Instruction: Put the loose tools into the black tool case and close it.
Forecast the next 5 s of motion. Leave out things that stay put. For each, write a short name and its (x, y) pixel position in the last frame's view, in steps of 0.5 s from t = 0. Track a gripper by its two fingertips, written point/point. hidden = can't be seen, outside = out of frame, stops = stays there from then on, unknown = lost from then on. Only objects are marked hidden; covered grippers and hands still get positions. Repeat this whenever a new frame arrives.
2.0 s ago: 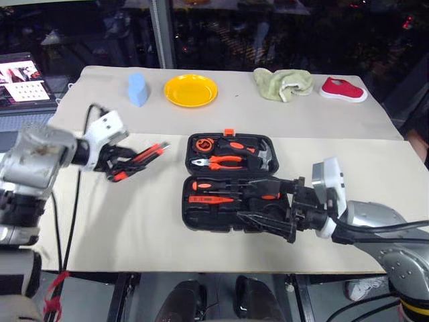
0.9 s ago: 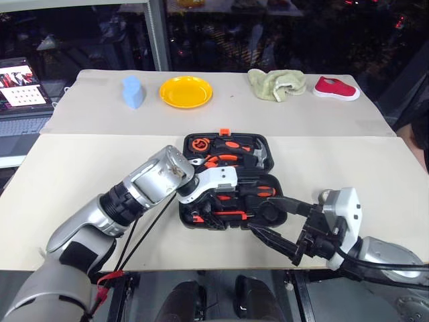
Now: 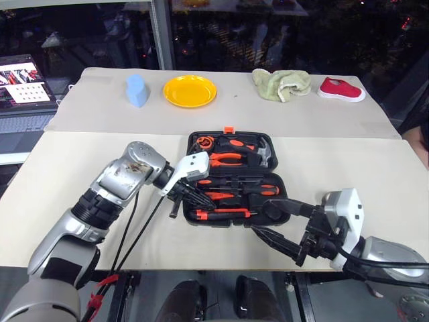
roll of tape: (330, 199) (330, 199) (330, 199) (330, 199) (330, 199) (332, 200) (333, 203) (307, 205) (273, 205) (273, 209) (271, 210)
left gripper: (215, 208)/(216, 205) (212, 215)/(214, 213) (210, 204)/(213, 190) (207, 192)/(211, 168) (212, 200)/(216, 169) (217, 199)/(220, 167) (217, 199)/(219, 166) (217, 200)/(218, 167) (217, 201)/(218, 168) (217, 201)/(219, 168) (206, 197)/(207, 173)
right gripper: (251, 227)/(269, 201) (251, 227)/(269, 201) (303, 241)/(327, 224) (354, 254)/(385, 247) (358, 232)/(385, 216) (328, 218)/(347, 200) (322, 209)/(330, 201) (297, 211)/(303, 205) (264, 213)/(270, 207) (264, 217)/(270, 211) (270, 209)/(273, 203)

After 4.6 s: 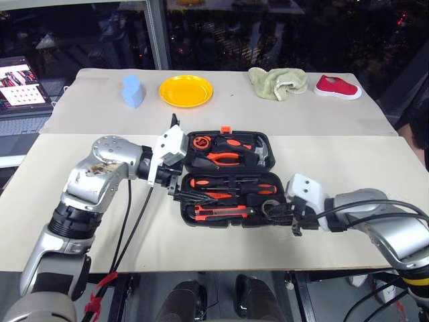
orange and black utility knife: (224, 213) (224, 213) (224, 213) (223, 215) (220, 231) (217, 250) (218, 249) (217, 251) (217, 247) (217, 240) (224, 222)
roll of tape: (271, 210) (271, 210) (271, 209) (272, 212) (272, 229) (271, 248) (271, 247) (271, 249) (271, 245) (271, 240) (276, 222)
black tool case: (234, 179) (233, 179) (232, 179) (232, 181) (230, 195) (228, 211) (228, 210) (227, 211) (227, 207) (228, 201) (235, 178)
left gripper: (217, 200)/(219, 168) (203, 196)/(204, 174) (190, 193)/(190, 181) (178, 193)/(178, 190) (174, 212)/(174, 208) (167, 222)/(166, 215) (164, 188)/(156, 178) (182, 182)/(180, 179) (181, 181)/(180, 177) (182, 176)/(182, 173) (187, 162)/(186, 158)
right gripper: (265, 217)/(269, 211) (271, 207)/(274, 201) (277, 196)/(279, 192) (282, 189)/(283, 187) (282, 202)/(282, 199) (285, 216)/(288, 211) (290, 199)/(301, 188) (272, 182)/(273, 180) (269, 184)/(271, 181) (271, 180)/(273, 176) (282, 167)/(284, 164)

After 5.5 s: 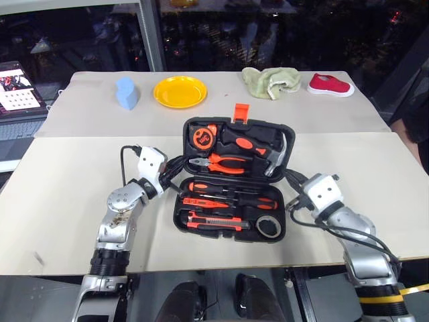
black tool case: (233, 180) (229, 194) (225, 210) (225, 215) (231, 213) (236, 211) (236, 211) (236, 211) (236, 211) (235, 211) (231, 210)
left gripper: (188, 160)/(185, 157) (174, 163)/(164, 154) (157, 164)/(139, 148) (166, 175)/(154, 157) (177, 189)/(172, 178) (188, 203)/(190, 199) (215, 199)/(217, 196) (226, 204)/(228, 201) (228, 204)/(230, 201) (228, 203)/(230, 200) (227, 200)/(229, 197)
right gripper: (284, 172)/(286, 170) (285, 217)/(289, 204) (285, 267)/(291, 245) (284, 277)/(286, 261) (284, 248)/(286, 238) (285, 219)/(286, 216) (273, 254)/(274, 251) (259, 248)/(260, 246) (261, 246)/(263, 243) (260, 237)/(261, 235) (255, 233)/(256, 230)

